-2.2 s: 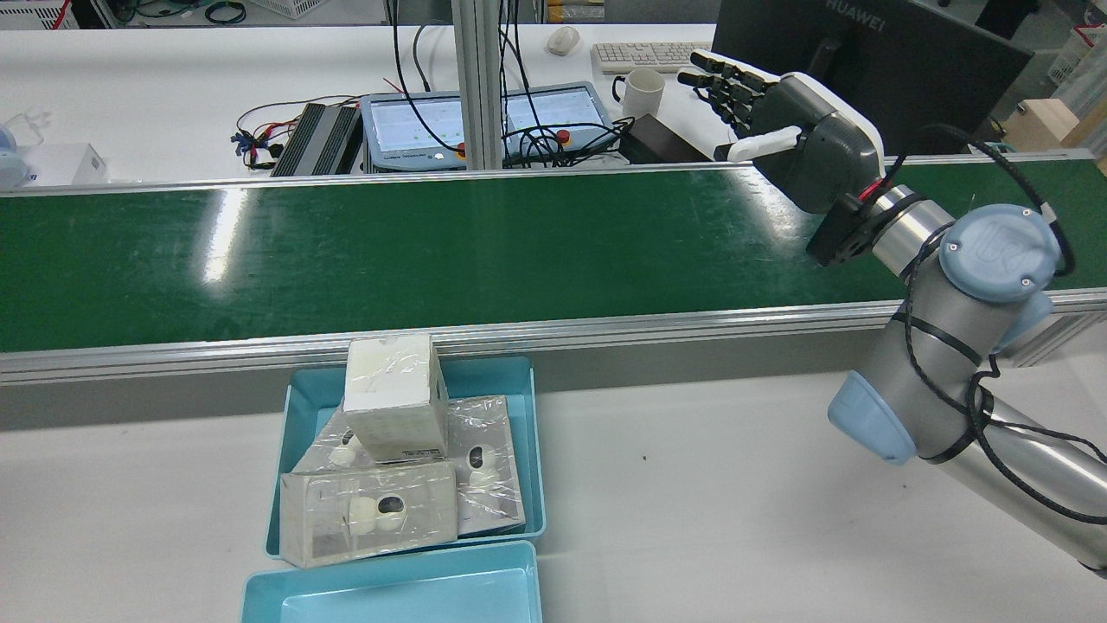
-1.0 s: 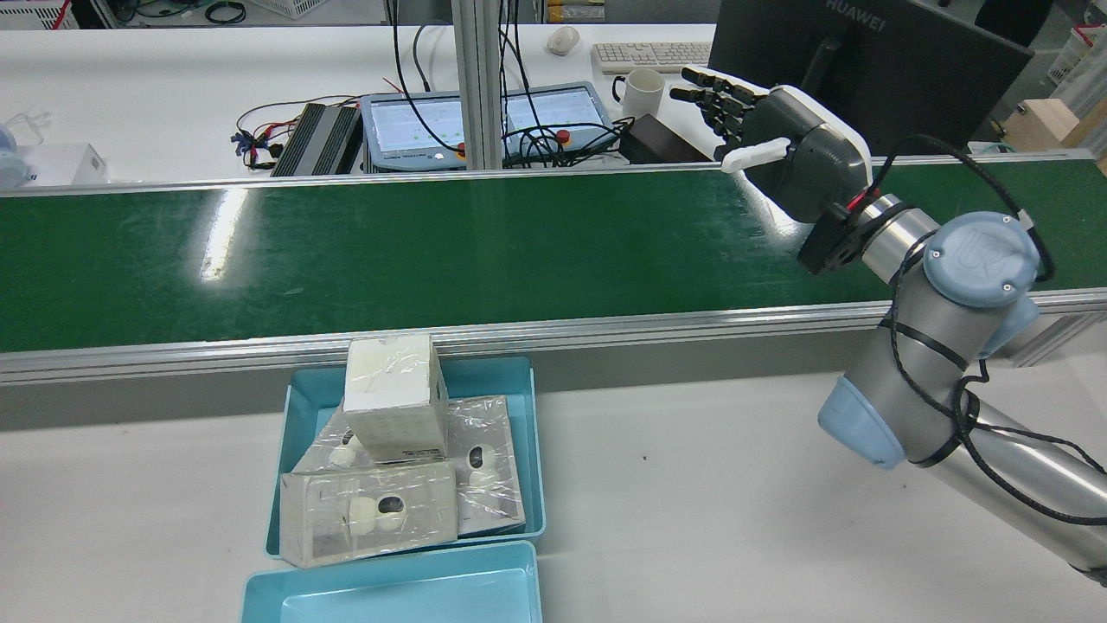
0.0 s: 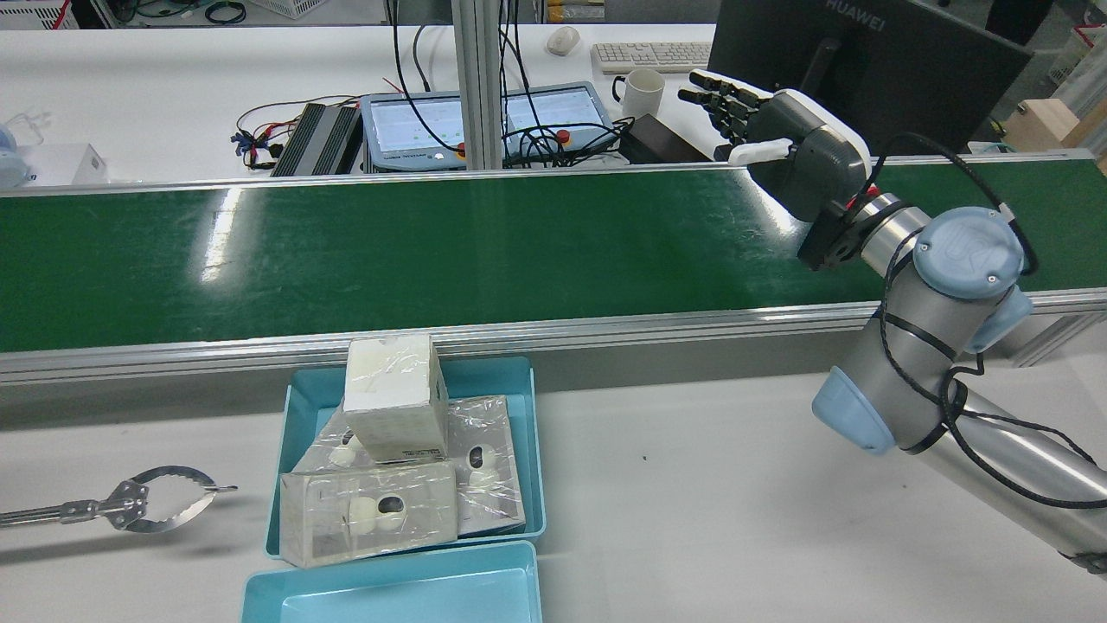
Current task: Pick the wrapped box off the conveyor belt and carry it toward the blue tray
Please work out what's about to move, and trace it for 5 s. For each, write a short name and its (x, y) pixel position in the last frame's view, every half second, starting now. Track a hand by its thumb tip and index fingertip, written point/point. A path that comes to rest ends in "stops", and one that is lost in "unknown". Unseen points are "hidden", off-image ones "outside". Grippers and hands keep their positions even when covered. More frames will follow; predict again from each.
plastic-wrapped white box: hidden hidden hidden hidden hidden (5, 232) (13, 221) (31, 214) (56, 211) (89, 210) (124, 207)
blue tray filled with wrapped boxes: (408, 457) (232, 488) (55, 519) hidden hidden hidden hidden hidden hidden hidden hidden
empty blue tray: (393, 614) (393, 614) (393, 614) (393, 614) (393, 614) (393, 614) (393, 614) (397, 612) (411, 606) (371, 479) (368, 475)
metal reacher claw tool: (121, 504) hidden hidden hidden hidden hidden hidden hidden (233, 566) (206, 435) hidden
five-fingered robot hand: (728, 159)/(678, 93) (707, 156)/(654, 87) (686, 153)/(630, 81) (670, 155)/(616, 85) (656, 157)/(605, 92) (638, 166)/(593, 101) (620, 179)/(593, 105) (622, 176)/(611, 97) (646, 155)/(624, 87) (624, 178)/(599, 106) (625, 181)/(598, 107)

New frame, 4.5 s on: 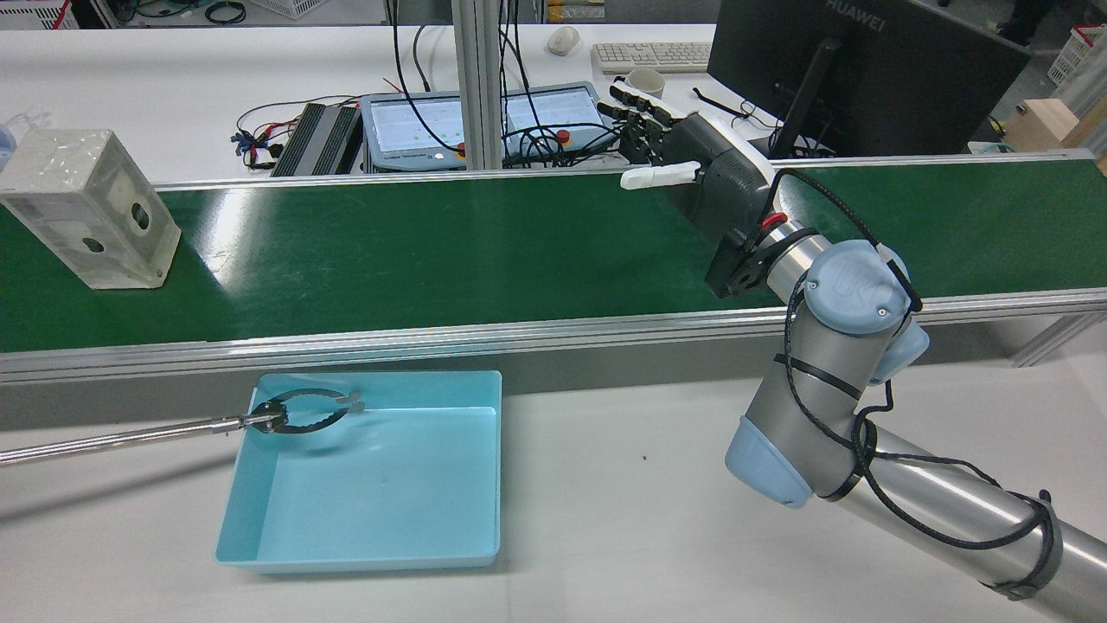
plastic-wrapped white box: (92, 209) (127, 207) (162, 205) (195, 204) (228, 203) (256, 201) (283, 200) (313, 199) (351, 197) (388, 196) (426, 194)
five-fingered robot hand: (623, 180)/(597, 107) (625, 181)/(598, 107) (627, 181)/(600, 107) (627, 183)/(599, 107) (625, 186)/(598, 107) (622, 189)/(595, 108) (615, 192)/(593, 110) (604, 194)/(592, 112) (595, 198)/(586, 117) (586, 202)/(579, 121) (577, 206)/(573, 126)

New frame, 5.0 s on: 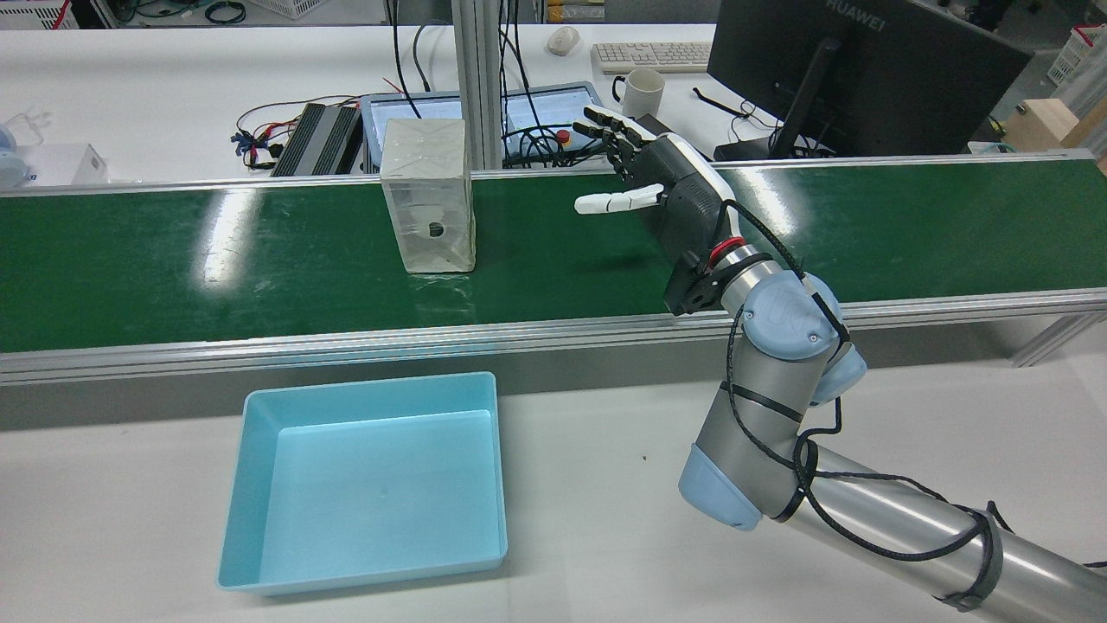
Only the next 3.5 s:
plastic-wrapped white box: (429, 194) (453, 193) (476, 192) (494, 193) (508, 195) (475, 249) (441, 305) (419, 341)
five-fingered robot hand: (576, 206)/(573, 126) (558, 214)/(554, 134) (540, 222)/(535, 141) (520, 227)/(519, 147) (497, 230)/(505, 152) (472, 280)/(476, 200) (447, 332)/(445, 250) (431, 365)/(426, 282)

